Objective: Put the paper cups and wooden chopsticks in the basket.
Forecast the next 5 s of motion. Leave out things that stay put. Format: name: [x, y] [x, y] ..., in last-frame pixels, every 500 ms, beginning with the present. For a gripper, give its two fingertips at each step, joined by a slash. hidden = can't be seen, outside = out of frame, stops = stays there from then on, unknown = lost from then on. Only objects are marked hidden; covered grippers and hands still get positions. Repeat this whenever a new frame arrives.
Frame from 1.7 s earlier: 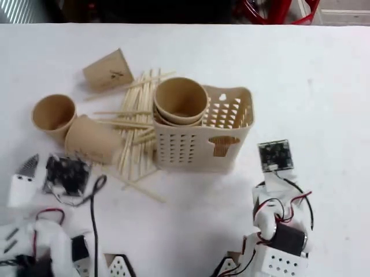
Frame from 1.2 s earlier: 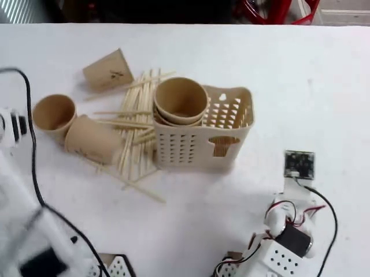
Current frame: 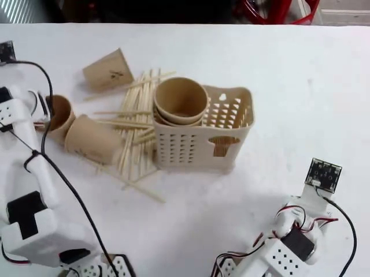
brown paper cup: [55, 118] [56, 118] [56, 118] [57, 118] [57, 118] [54, 117] [51, 116] [50, 115] [50, 115] [43, 92] [118, 48]
left gripper: [52, 123]/[42, 122] [52, 119]/[40, 119] [51, 115]/[39, 116] [60, 118]/[40, 119] [69, 125]/[43, 126] [63, 124]/[46, 126] [54, 121]/[44, 122] [42, 112]/[30, 114] [49, 121]/[42, 121] [37, 92]/[32, 93] [103, 63]/[98, 64]

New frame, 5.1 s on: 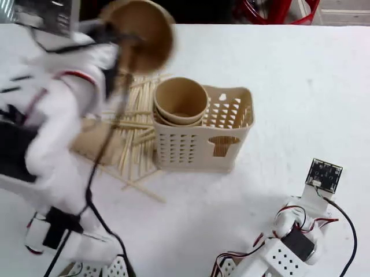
brown paper cup: [138, 38] [188, 94] [183, 95] [178, 95] [181, 99] [180, 100] stops
brown paper cup: [94, 140] hidden hidden [94, 140] [94, 140] [94, 140] [94, 140] [94, 140] [94, 140] [90, 138] [79, 131]
left gripper: [120, 58]/[114, 58] [169, 105]/[164, 104] [168, 100]/[161, 100] [168, 95]/[158, 95] [175, 77]/[155, 85] [177, 99]/[166, 100] [166, 89]/[157, 89] [102, 89]/[94, 89] [71, 121]/[64, 121] [75, 135]/[68, 136] [60, 125]/[54, 128]

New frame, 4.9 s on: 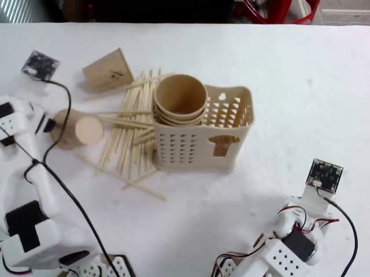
brown paper cup: [77, 129] [88, 137] [98, 144] [100, 145] [99, 145] [90, 140] [79, 134] [69, 130] [50, 136] [25, 147] [25, 147]
left gripper: [56, 125]/[51, 128] [73, 126]/[67, 128] [90, 127]/[83, 129] [93, 132]/[85, 133] [92, 133]/[85, 134] [83, 129]/[76, 130] [71, 123]/[64, 124] [60, 121]/[53, 123] [31, 137]/[25, 138] outside [21, 140]/[13, 142]

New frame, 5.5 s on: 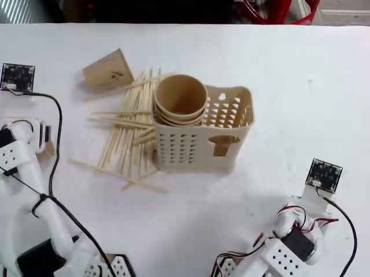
brown paper cup: [25, 147] [26, 147] [16, 148] [3, 146] hidden hidden [15, 102] [107, 101] [180, 98] [182, 91] [182, 92]
left gripper: [50, 140]/[40, 141] [51, 138]/[41, 141] [31, 139]/[23, 143] outside outside outside [8, 109]/[2, 110] [98, 107]/[92, 107] [169, 106]/[164, 105] [176, 96]/[164, 98] [183, 88]/[164, 96]

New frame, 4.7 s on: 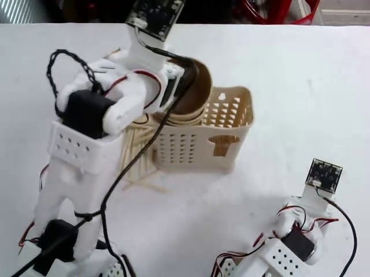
brown paper cup: [183, 88] [181, 94] [178, 106] stops
brown paper cup: [109, 72] [109, 72] [109, 72] [109, 72] [109, 72] [109, 72] [103, 74] [80, 80] [54, 99] [26, 107] [22, 111]
left gripper: [178, 92]/[164, 96] [186, 85]/[164, 96] [185, 115]/[176, 113] [183, 99]/[170, 102] [167, 81]/[152, 85] [146, 64]/[130, 68] [136, 69]/[122, 70] [102, 80]/[93, 79] [59, 91]/[52, 91] [14, 105]/[9, 105] [5, 111]/[2, 112]

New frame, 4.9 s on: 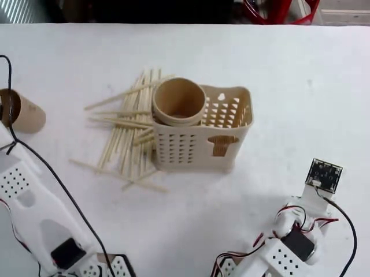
brown paper cup: [20, 111] [28, 107] [35, 106] [52, 101] [75, 92] [104, 87] [164, 97] [184, 94] [179, 81] [178, 77] [176, 91]
left gripper: [3, 113]/[0, 113] [16, 105]/[10, 106] [25, 101]/[18, 102] [52, 106]/[46, 106] [69, 104]/[63, 104] [94, 104]/[87, 103] [151, 108]/[145, 107] [172, 103]/[166, 101] [169, 91]/[162, 90] [169, 87]/[162, 86] [170, 90]/[157, 90]

